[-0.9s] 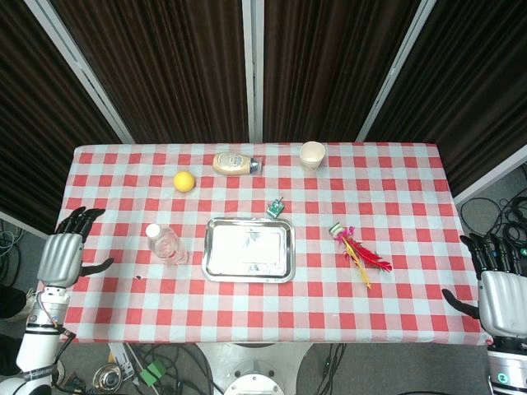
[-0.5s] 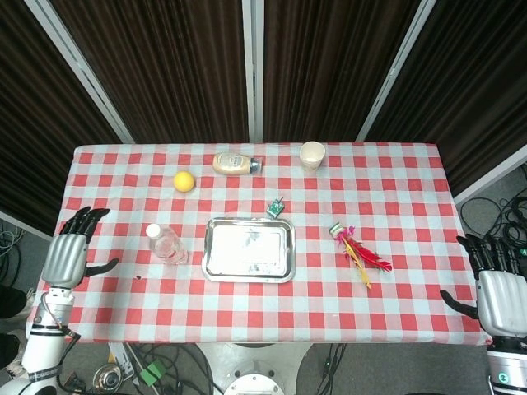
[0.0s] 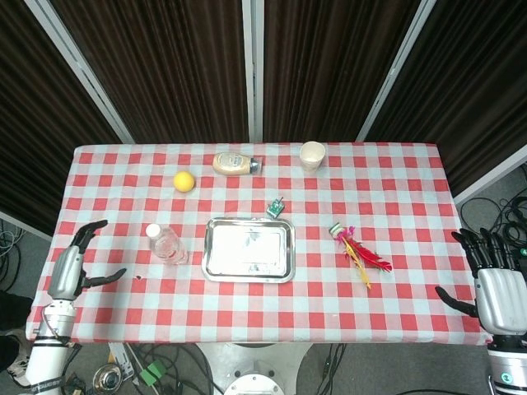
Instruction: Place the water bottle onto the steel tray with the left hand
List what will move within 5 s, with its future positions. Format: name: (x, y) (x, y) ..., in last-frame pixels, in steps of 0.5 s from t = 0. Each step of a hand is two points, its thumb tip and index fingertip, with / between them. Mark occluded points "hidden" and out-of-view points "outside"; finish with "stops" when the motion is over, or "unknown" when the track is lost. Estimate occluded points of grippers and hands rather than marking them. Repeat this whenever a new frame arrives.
clear plastic water bottle with white cap: (167, 245) (167, 245) (167, 245) (166, 248) (166, 232) (166, 203) (161, 201) (151, 209) (143, 197) (146, 201) (196, 224)
left robot hand: (126, 269)/(107, 222) (155, 265)/(136, 224) (174, 259)/(156, 219) (186, 254)/(177, 227) (190, 236)/(181, 219) (194, 209)/(184, 196) (188, 207)/(178, 194) (176, 212)/(166, 201) (169, 200)/(159, 188) (172, 203)/(161, 191) (218, 227)/(210, 215)
right robot hand: (436, 287)/(452, 233) (433, 288)/(447, 234) (432, 287)/(445, 233) (433, 286)/(447, 232) (434, 286)/(448, 231) (434, 287)/(449, 232) (431, 289)/(445, 234) (429, 291)/(441, 235) (426, 291)/(438, 236) stops

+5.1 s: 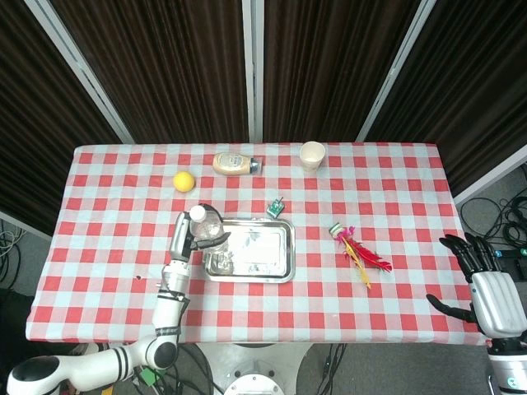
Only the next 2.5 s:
clear plastic water bottle with white cap: (208, 230) (225, 237) (225, 237) (227, 240) stops
left robot hand: (230, 233)/(222, 221) (246, 237)/(238, 224) (244, 235)/(234, 214) (238, 225)/(223, 188) (204, 201)/(184, 159) (164, 187)/(141, 144)

